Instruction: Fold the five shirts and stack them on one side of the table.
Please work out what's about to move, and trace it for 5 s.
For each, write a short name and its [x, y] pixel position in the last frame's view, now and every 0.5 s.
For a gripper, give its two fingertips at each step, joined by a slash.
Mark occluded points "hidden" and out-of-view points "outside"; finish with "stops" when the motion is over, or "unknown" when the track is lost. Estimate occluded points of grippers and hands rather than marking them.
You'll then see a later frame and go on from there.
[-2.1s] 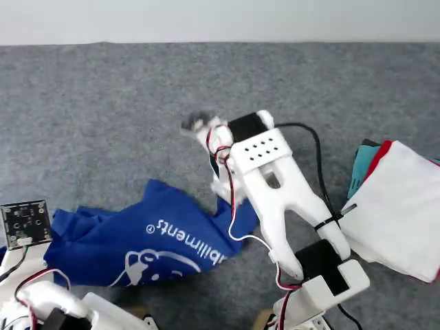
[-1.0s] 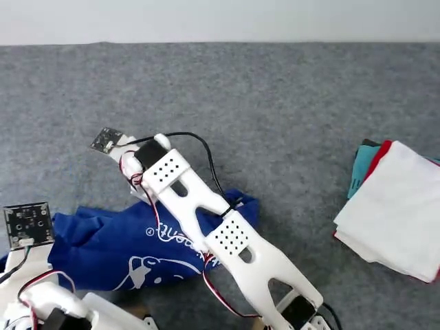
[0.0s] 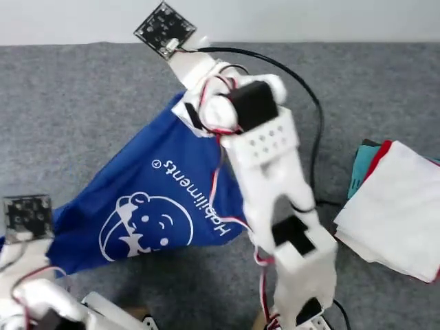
blue printed T-shirt: [143, 197] [143, 165] [137, 167] [128, 170] [114, 174] [99, 178] [135, 182] [148, 194] [141, 198] [140, 197] [136, 194]
left gripper: [15, 251]/[22, 251] outside outside outside outside [70, 29]/[78, 32] [78, 59]/[87, 60] [70, 120]/[77, 120] [57, 158]/[63, 158] stops
right gripper: [186, 96]/[191, 92] [238, 70]/[246, 66] [296, 71]/[305, 69] [327, 71]/[336, 69] [317, 69]/[326, 68] [307, 68]/[316, 66] [292, 103]/[306, 97] [236, 157]/[256, 147] [197, 197]/[213, 186] [195, 210]/[205, 202] [199, 192]/[204, 189]

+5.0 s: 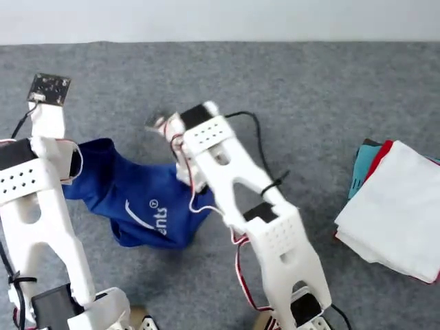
blue printed T-shirt: [136, 194] [137, 168] [142, 137] [153, 131] [159, 167] [156, 190] [165, 178] [179, 170] [188, 156] [196, 150] [195, 172]
left gripper: [56, 159]/[63, 159] [40, 117]/[47, 115] [30, 53]/[39, 54] [14, 22]/[23, 23] outside outside [68, 48]/[75, 51] [102, 46]/[108, 49] [122, 43]/[129, 46] [138, 53]/[144, 57] [129, 111]/[135, 114]
right gripper: [199, 192]/[204, 189] [210, 131]/[215, 127] [248, 91]/[255, 87] [310, 90]/[320, 84] [365, 132]/[378, 122] [339, 155]/[350, 147] [277, 137]/[285, 133] [270, 108]/[277, 105] [288, 100]/[294, 96] [302, 102]/[308, 98] [300, 141]/[306, 138]

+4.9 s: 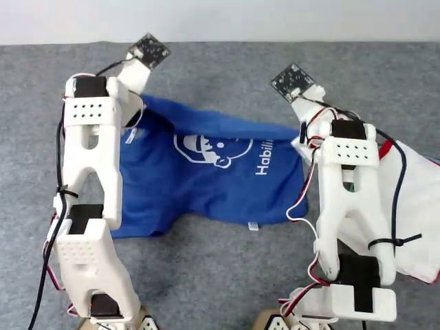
blue printed T-shirt: [195, 171] [195, 179] [193, 160] [187, 156] [172, 176] [158, 196] [182, 196] [185, 179] [187, 163] [188, 158] [185, 173]
left gripper: [133, 102]/[139, 105] [113, 148]/[119, 151] [92, 82]/[100, 85] [80, 43]/[88, 45] outside outside [55, 78]/[60, 85] [71, 58]/[77, 64] [87, 38]/[93, 43] [96, 35]/[102, 40] [98, 69]/[103, 74]
right gripper: [300, 138]/[305, 134] [301, 155]/[307, 152] [303, 124]/[310, 121] [314, 115]/[323, 110] [341, 137]/[351, 130] [367, 159]/[379, 151] [307, 168]/[316, 164] [302, 138]/[309, 133] [296, 107]/[303, 103] [289, 95]/[296, 91] [280, 115]/[286, 111]

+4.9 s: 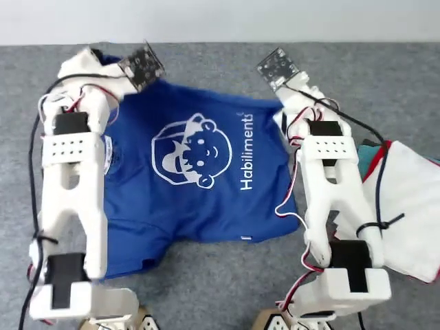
blue printed T-shirt: [186, 168] [184, 192] [191, 173] [187, 165] [186, 162] [186, 155] [185, 155] [185, 164] [188, 169] [189, 170] [189, 177]
left gripper: [96, 54]/[102, 59] [105, 131]/[110, 135] [98, 89]/[103, 95] [82, 60]/[87, 66] [78, 44]/[82, 51] [77, 35]/[81, 42] [78, 42]/[82, 49] [88, 73]/[91, 79] [101, 88]/[104, 94] [107, 86]/[110, 92] [105, 108]/[108, 114]
right gripper: [281, 108]/[287, 105] [277, 142]/[283, 138] [298, 84]/[305, 80] [287, 94]/[294, 91] [279, 89]/[285, 86] [281, 79]/[287, 76] [273, 78]/[279, 74] [266, 82]/[272, 79] [272, 91]/[278, 88] [269, 103]/[274, 100] [277, 101]/[283, 98]

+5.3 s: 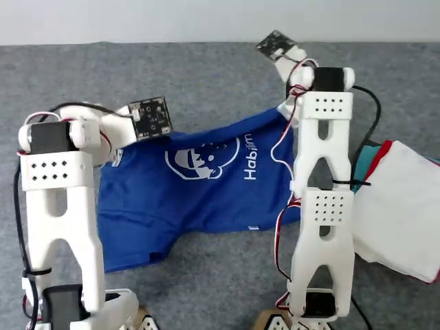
blue printed T-shirt: [189, 187] [191, 193] [192, 198] [192, 199] [191, 199] [191, 199] [191, 199] [191, 199] [198, 195] [204, 191] [205, 188]
left gripper: [104, 141]/[107, 147] [102, 183]/[105, 188] [99, 215]/[103, 220] [91, 211]/[101, 219] [83, 207]/[99, 219] [94, 196]/[111, 206] [109, 183]/[128, 190] [116, 177]/[134, 184] [119, 177]/[136, 183] stops
right gripper: [284, 111]/[289, 109] [290, 157]/[296, 155] [296, 192]/[302, 190] [296, 183]/[306, 178] [297, 174]/[310, 167] [293, 167]/[309, 162] [289, 162]/[307, 158] [281, 162]/[297, 159] [292, 154]/[304, 152] [311, 141]/[322, 140] [325, 130]/[338, 130]

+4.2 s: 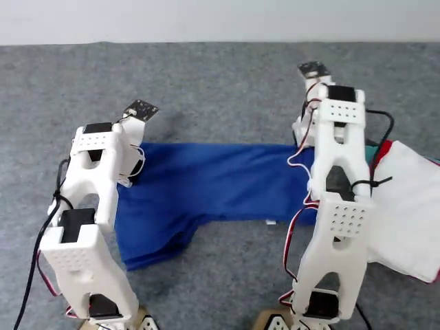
blue printed T-shirt: [203, 192] [204, 190] [205, 187] [206, 186] [206, 186] [206, 186] [206, 186] [206, 186] [206, 186] [207, 186] [210, 183]
left gripper: [120, 176]/[137, 183] [120, 176]/[137, 183] [120, 176]/[137, 183] [120, 176]/[137, 183] [107, 178]/[125, 184] [75, 184]/[95, 187] [49, 189]/[71, 189] outside outside outside outside
right gripper: [302, 148]/[313, 146] [316, 136]/[329, 136] [330, 125]/[345, 126] [328, 121]/[344, 123] [302, 128]/[318, 128] [275, 136]/[291, 134] [231, 160]/[246, 154] [156, 239]/[166, 228] [148, 258]/[154, 251] [154, 254]/[158, 249] [161, 221]/[166, 217]

